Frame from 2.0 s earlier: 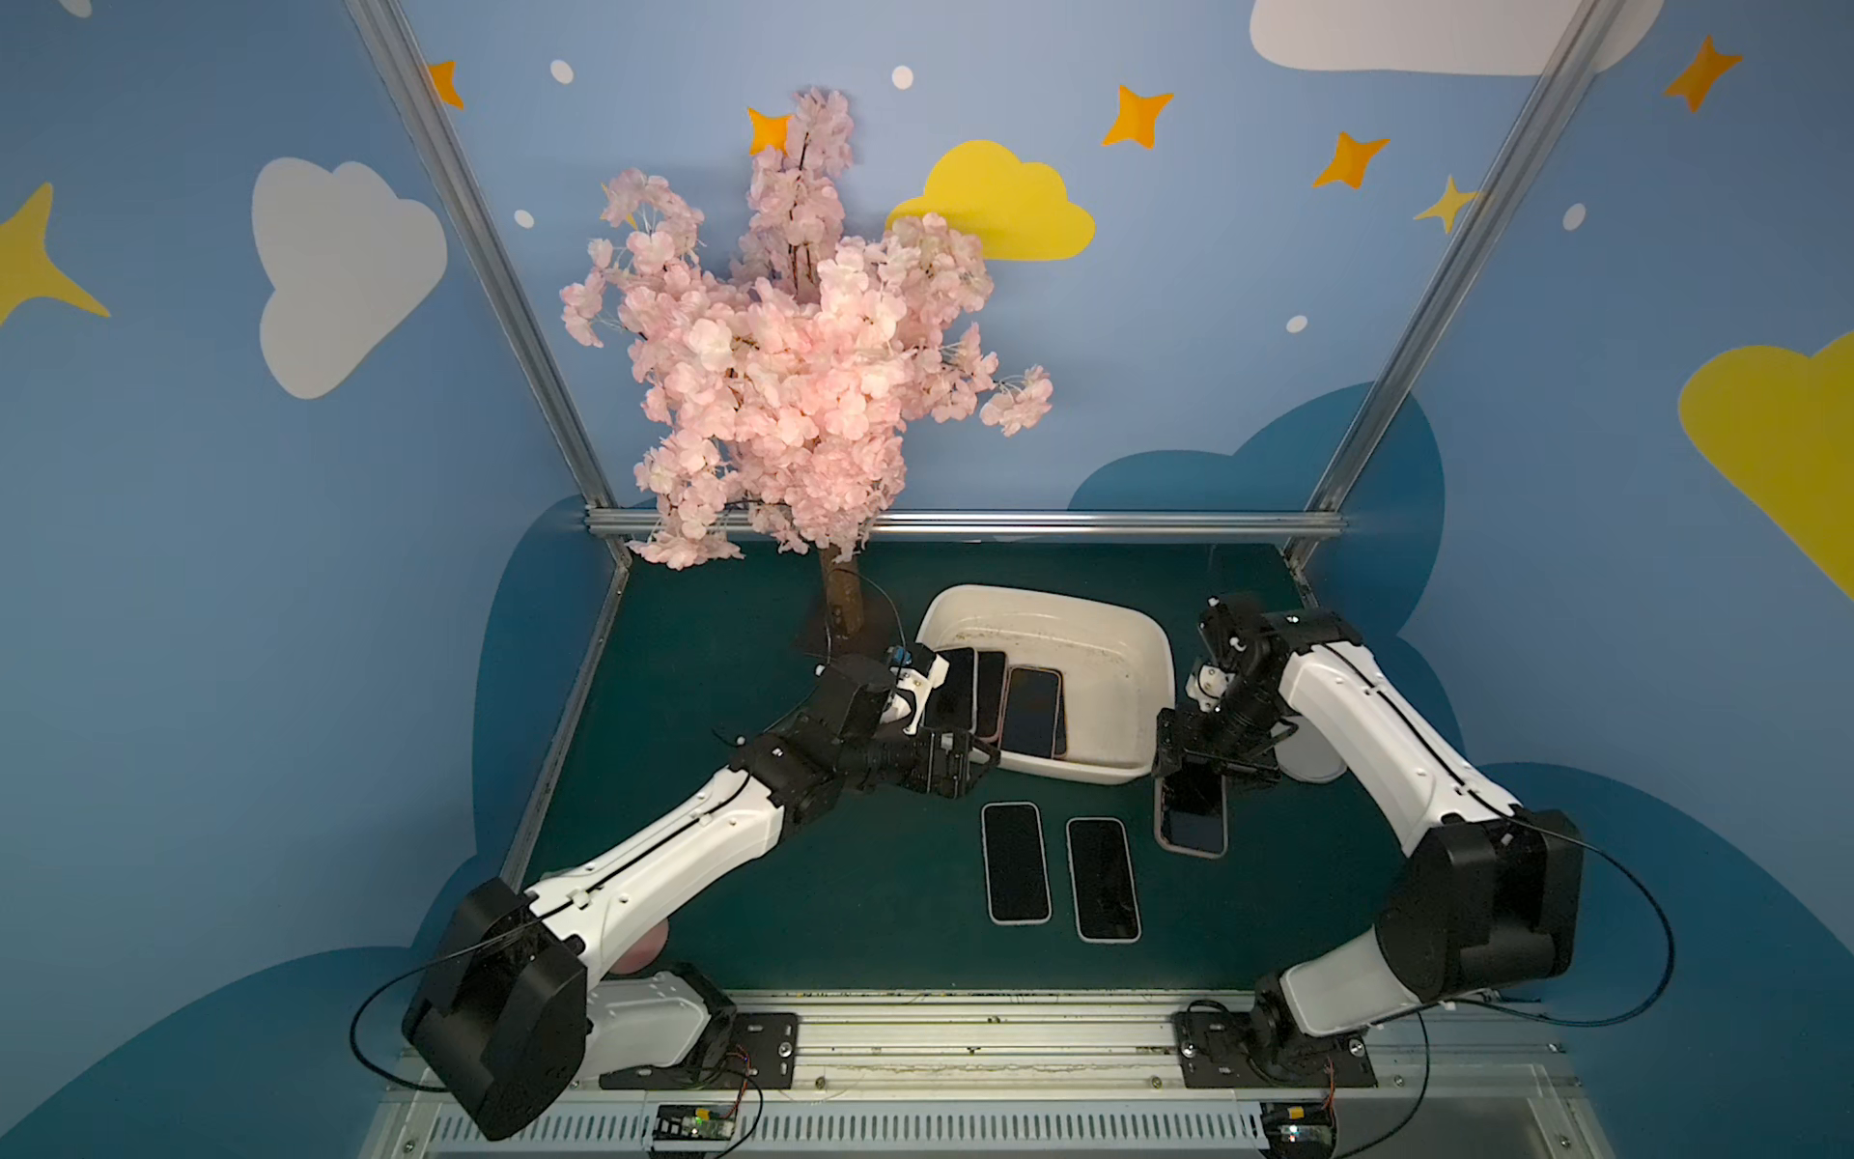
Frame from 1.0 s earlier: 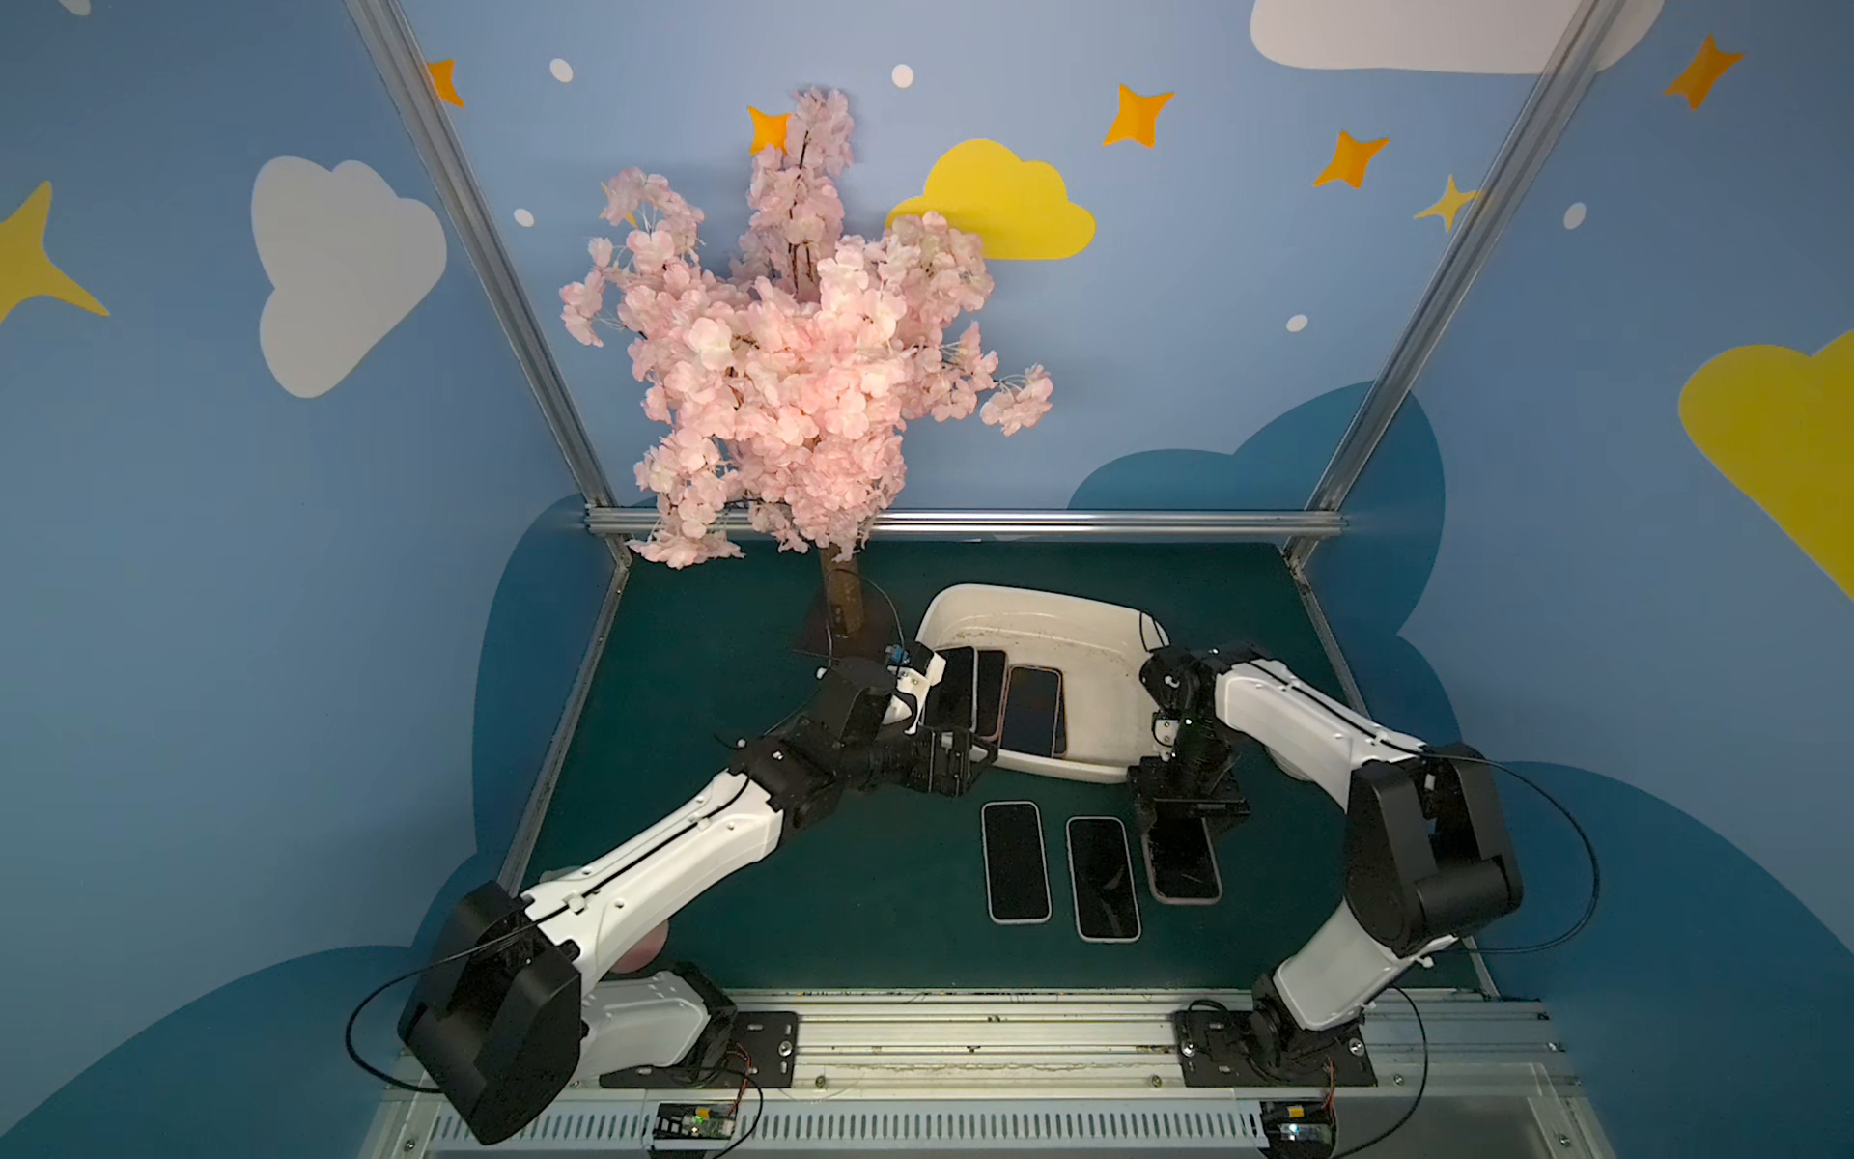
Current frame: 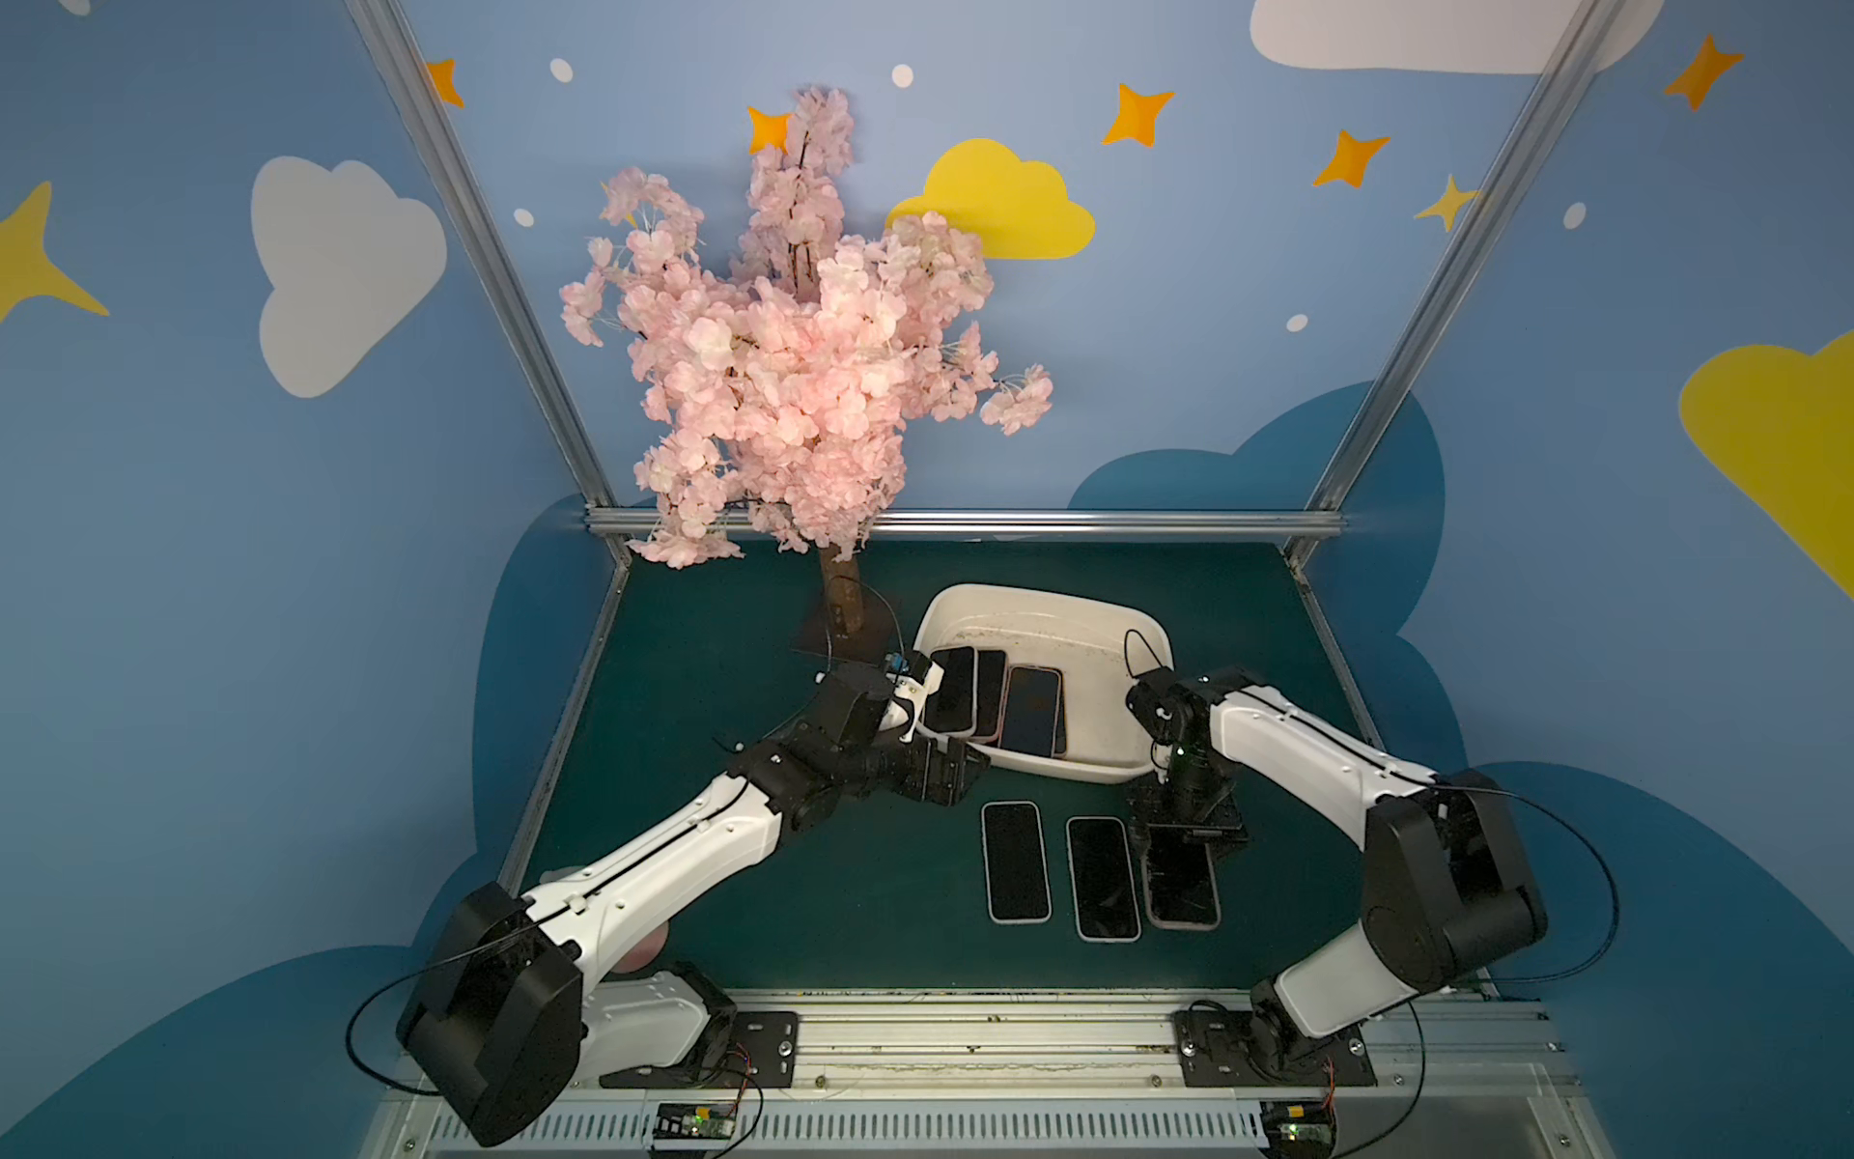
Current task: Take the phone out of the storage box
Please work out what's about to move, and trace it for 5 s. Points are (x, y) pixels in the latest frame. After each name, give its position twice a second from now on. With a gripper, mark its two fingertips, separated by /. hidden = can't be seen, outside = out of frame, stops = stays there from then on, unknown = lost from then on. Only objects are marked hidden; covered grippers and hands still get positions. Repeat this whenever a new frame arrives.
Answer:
black phone in grey case: (1179, 869) (1167, 885) (1182, 914) (1171, 917) (1157, 904) stops
left gripper: (988, 759)/(973, 779) (991, 757)/(976, 777) (997, 753)/(982, 774) (995, 752)/(980, 773) (991, 750)/(976, 771) (987, 749)/(972, 770) (975, 744)/(959, 769) (963, 739)/(945, 768) (905, 750)/(901, 779) stops
right gripper: (1139, 840)/(1217, 843) (1130, 860)/(1206, 862) (1143, 890)/(1221, 890) (1130, 890)/(1209, 890) (1113, 878)/(1195, 874) (1098, 845)/(1174, 844) (1080, 763)/(1143, 776) (1061, 681)/(1112, 709) (1039, 672)/(1069, 704) stops

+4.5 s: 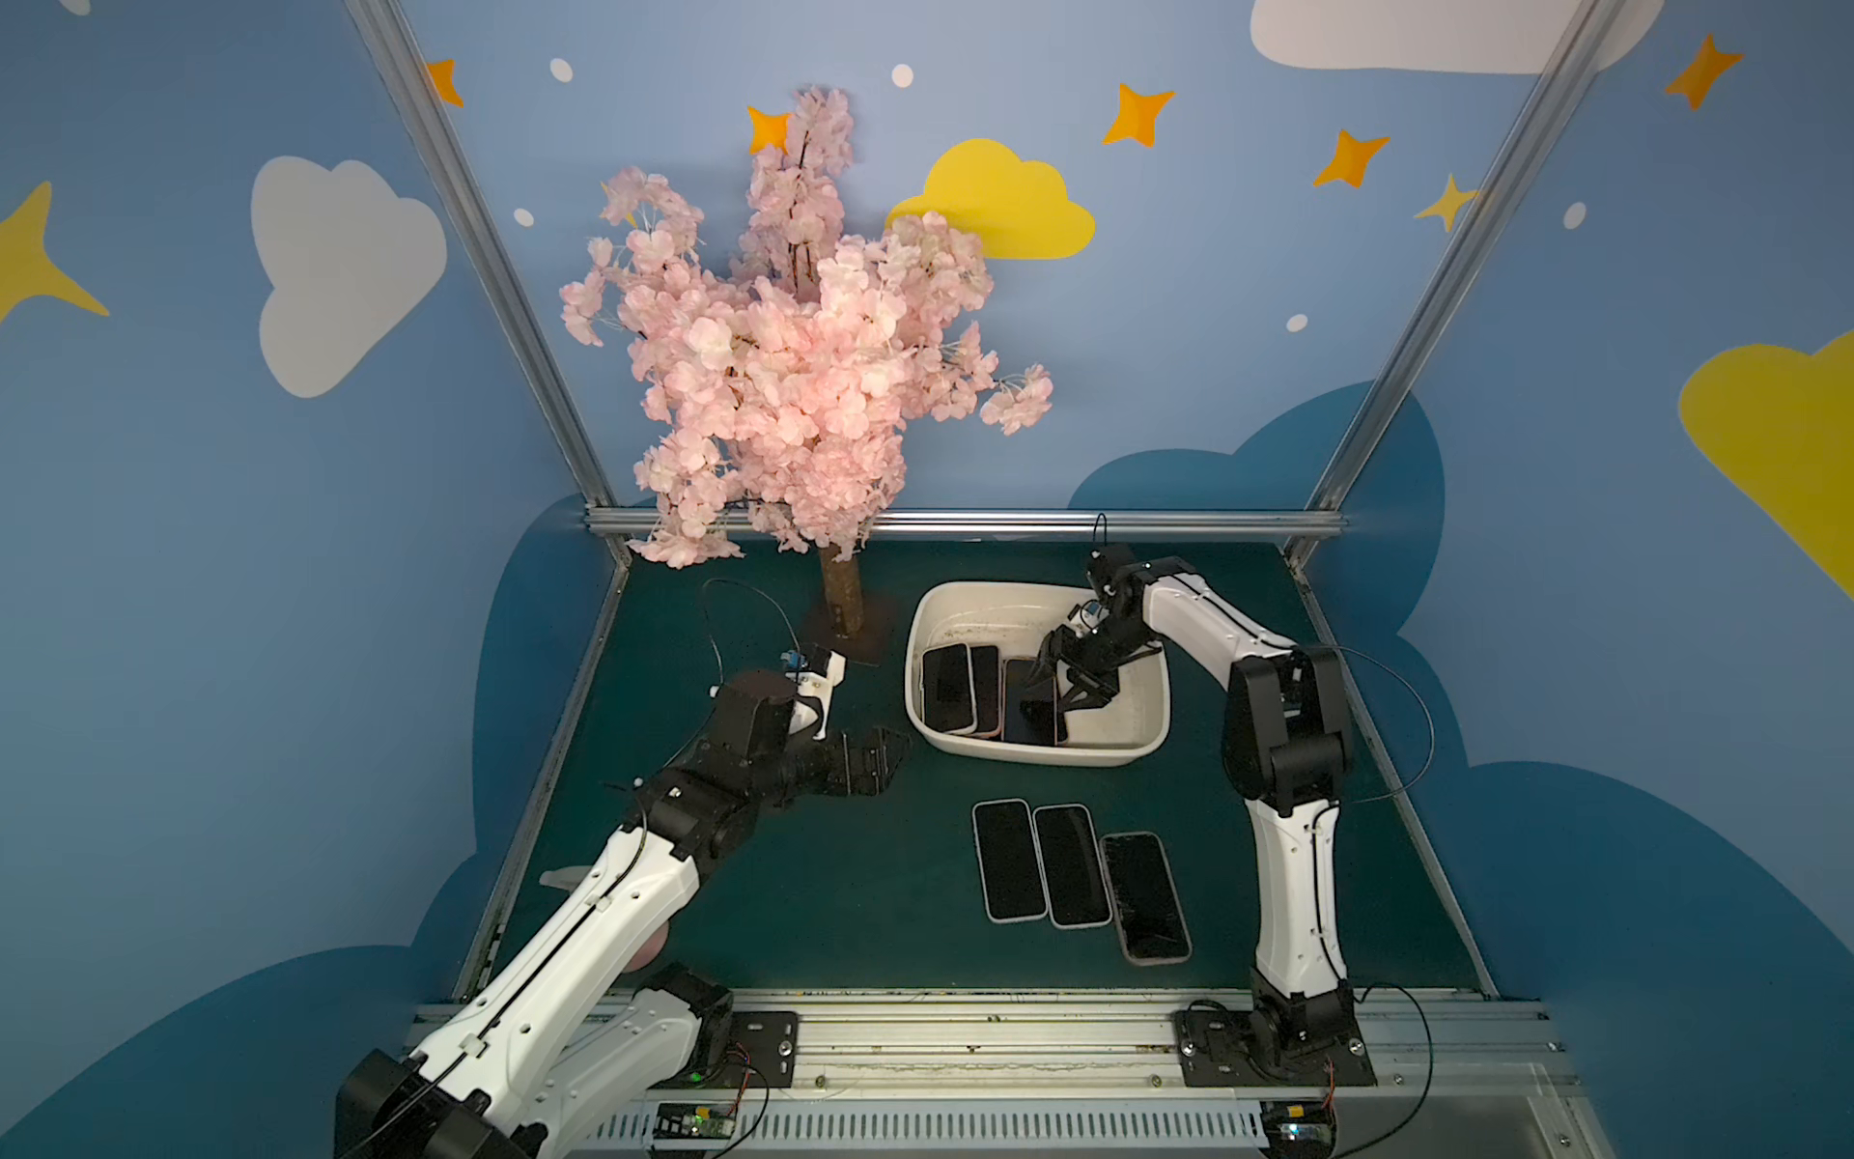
black phone in pink case: (1028, 701) (1024, 699) (1019, 697) (1027, 690) (1052, 675) (1057, 640) (1037, 637) (1014, 660) (1014, 658) (993, 702) (936, 823)
left gripper: (895, 745)/(892, 777) (896, 745)/(893, 775) (897, 745)/(894, 774) (908, 736)/(904, 765) (933, 716)/(927, 745) (988, 675)/(982, 704) (1025, 652)/(1020, 669) (1036, 653)/(1033, 665) (1032, 647)/(1029, 659) (1010, 692)/(1005, 706) (944, 817)/(936, 832)
right gripper: (1043, 666)/(1063, 707) (1037, 678)/(1055, 708) (1032, 689)/(1048, 709) (1041, 687)/(1053, 702) (1072, 666)/(1078, 681) (1083, 626)/(1086, 643) (1063, 620)/(1066, 640) (1042, 646)/(1048, 663) (1040, 644)/(1046, 661) (1069, 627)/(1075, 654) (1083, 626)/(1092, 655)

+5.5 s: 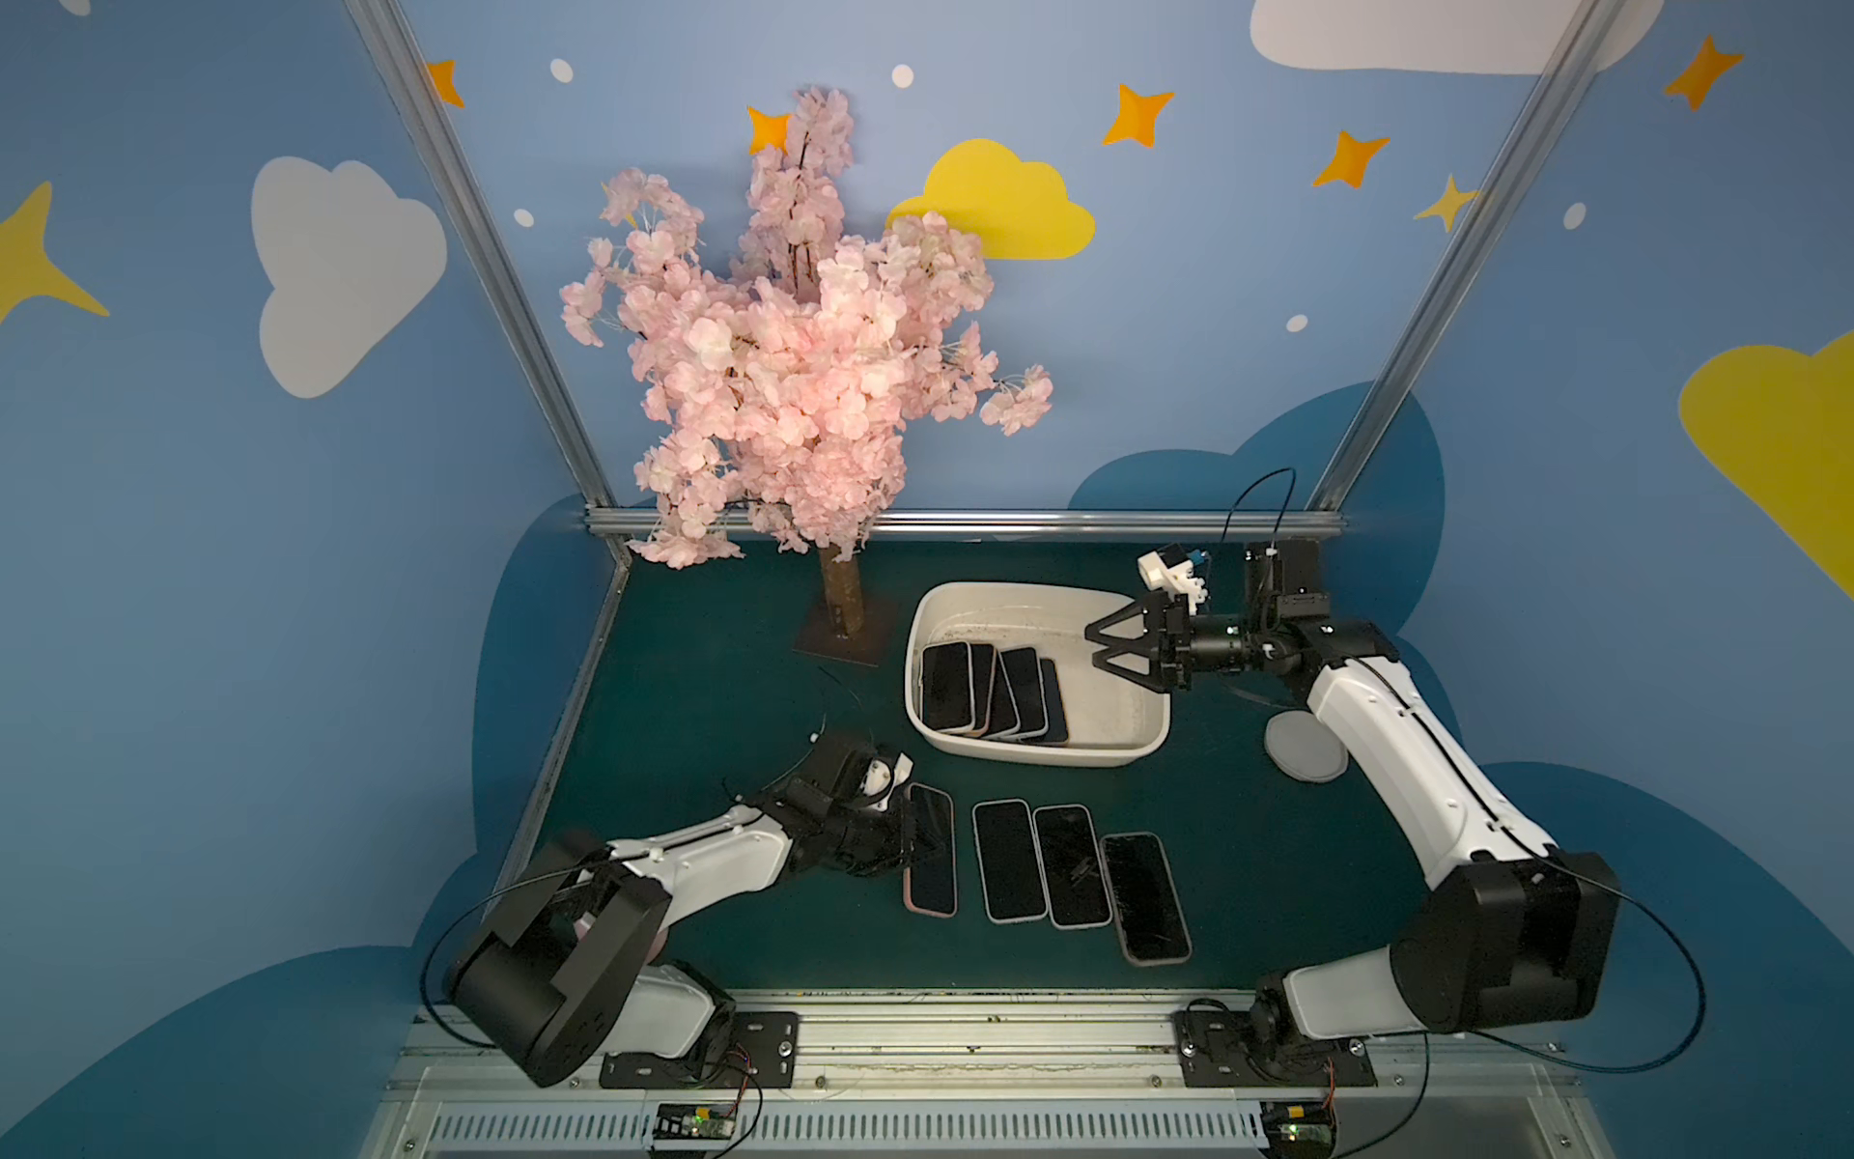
left gripper: (936, 840)/(927, 855) (953, 837)/(944, 852) (958, 840)/(949, 859) (947, 838)/(939, 858) (930, 805)/(923, 829) (912, 765)/(908, 793) (897, 733)/(894, 764) (892, 730)/(889, 759) stops
right gripper: (1083, 632)/(1092, 661) (1092, 629)/(1101, 658) (1099, 631)/(1108, 663) (1101, 634)/(1112, 666) (1080, 641)/(1095, 674) (1055, 649)/(1072, 684) (1034, 657)/(1053, 693) (1031, 668)/(1049, 698) (1029, 679)/(1044, 703) (1024, 681)/(1036, 702) (1002, 653)/(1020, 671)

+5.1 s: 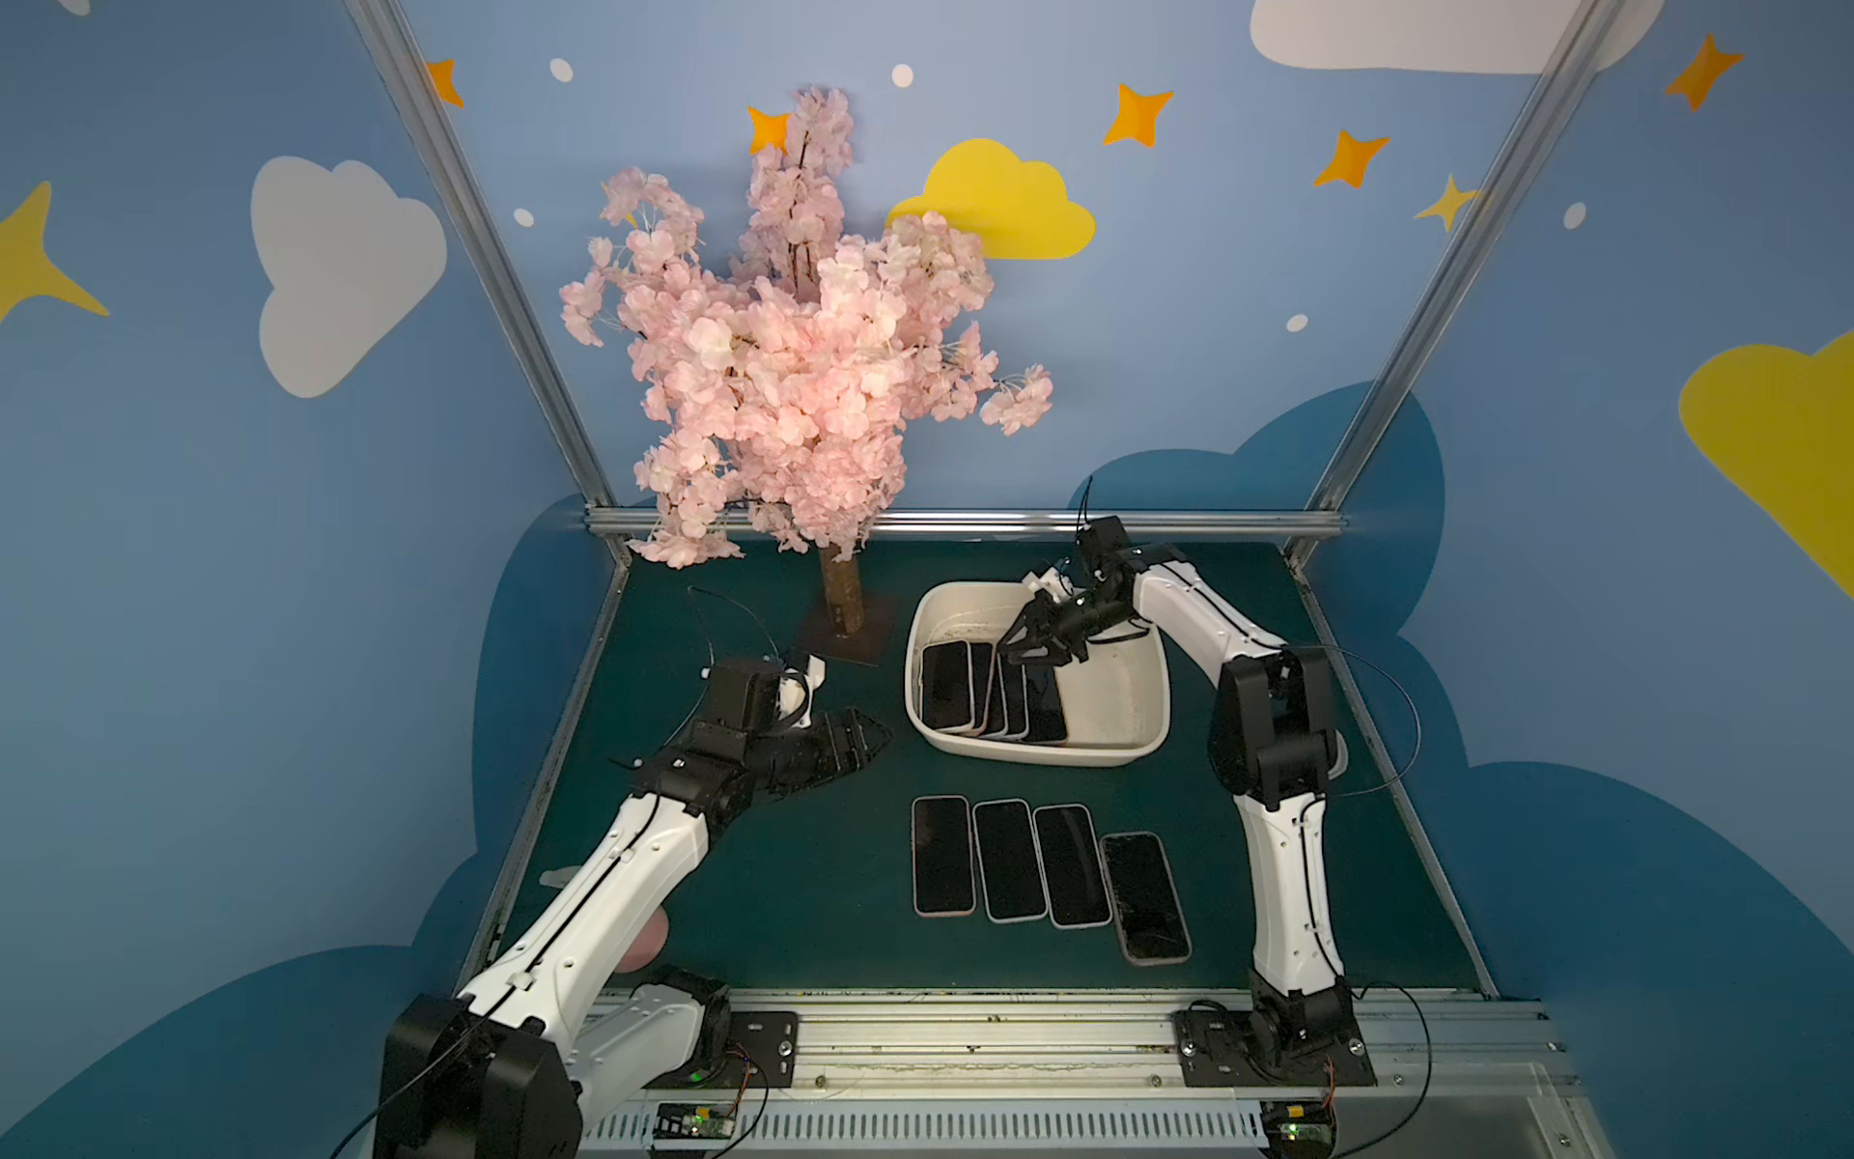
black phone in pink case: (968, 687) (968, 687) (968, 687) (968, 687) (968, 685) (1012, 676) (1048, 655) (1040, 623) (1011, 620) (1011, 629) (1013, 637)
left gripper: (886, 727)/(884, 753) (884, 732)/(881, 758) (881, 733)/(878, 759) (881, 733)/(878, 759) (879, 731)/(876, 759) (885, 721)/(883, 750) (924, 698)/(921, 729) (991, 666)/(988, 701) (1037, 617)/(1031, 640) (1040, 629)/(1034, 643) (1037, 635)/(1033, 648)
right gripper: (997, 646)/(1017, 664) (987, 663)/(1005, 683) (985, 676)/(1002, 694) (980, 676)/(997, 694) (976, 675)/(990, 691) (1025, 666)/(1032, 680) (1067, 644)/(1070, 659) (1063, 614)/(1066, 632) (1037, 614)/(1043, 629) (1037, 626)/(1043, 640) (1042, 626)/(1048, 650)

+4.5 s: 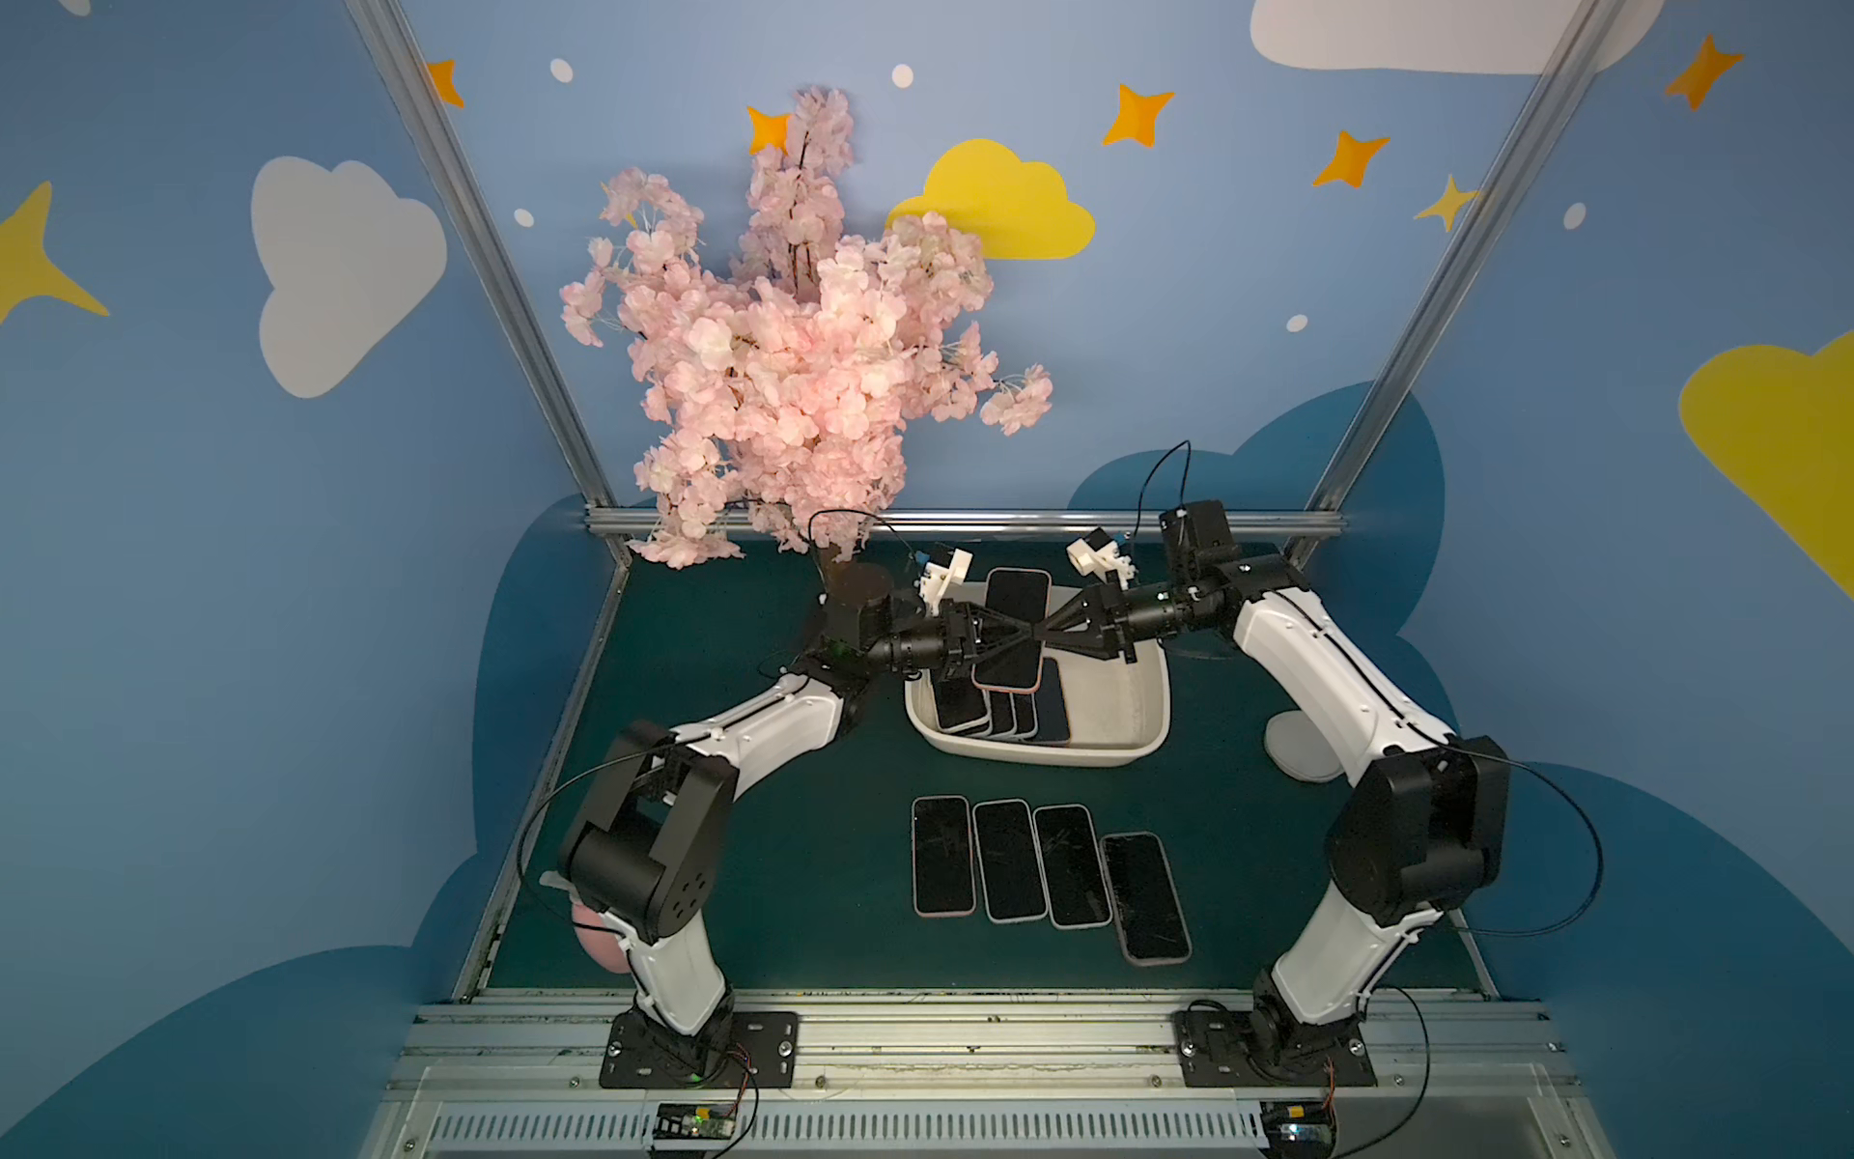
black phone in pink case: (1011, 629) (1013, 637) (1008, 651) (952, 719) (898, 792) (878, 832) (880, 844) stops
left gripper: (1040, 629)/(1034, 643) (1037, 635)/(1033, 648) (1026, 649)/(1023, 661) (967, 719)/(960, 734) (911, 790)/(903, 805) (884, 826)/(875, 840) (886, 840)/(877, 855) (891, 839)/(882, 856) (888, 824)/(884, 853) (875, 777)/(875, 813) (862, 767)/(859, 804)
right gripper: (1037, 626)/(1043, 640) (1042, 626)/(1048, 650) (1047, 626)/(1053, 657) (1053, 629)/(1063, 656) (1063, 633)/(1074, 660) (1075, 637)/(1086, 664) (1075, 644)/(1086, 673) (1072, 652)/(1085, 678) (1055, 664)/(1073, 690) (1035, 680)/(1061, 707) (971, 694)/(1010, 716)

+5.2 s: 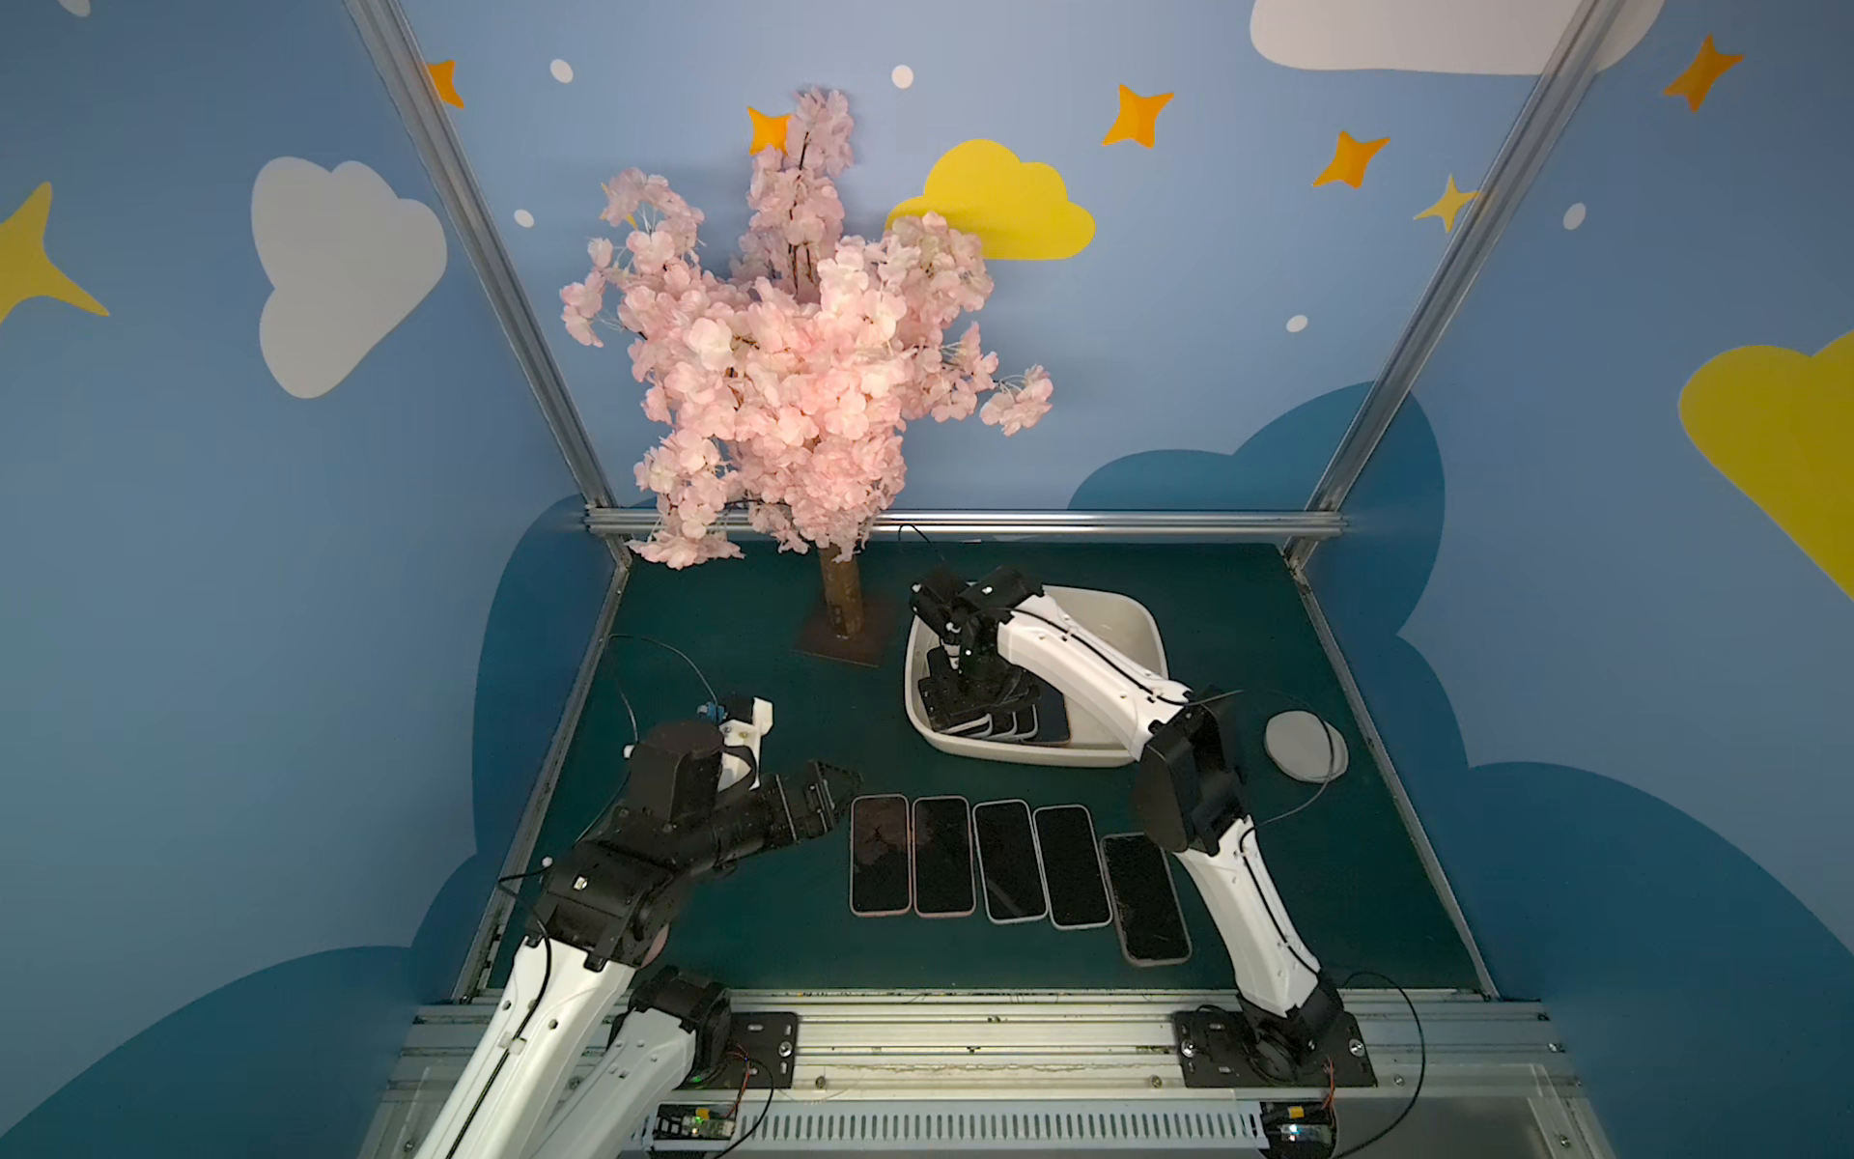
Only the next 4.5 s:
right gripper: (930, 698)/(976, 719) (918, 698)/(962, 719) (932, 688)/(973, 714) (945, 678)/(984, 710) (951, 678)/(987, 712) (943, 688)/(976, 721) (945, 671)/(980, 705) (948, 656)/(984, 689) (932, 679)/(962, 713) (931, 689)/(962, 721)

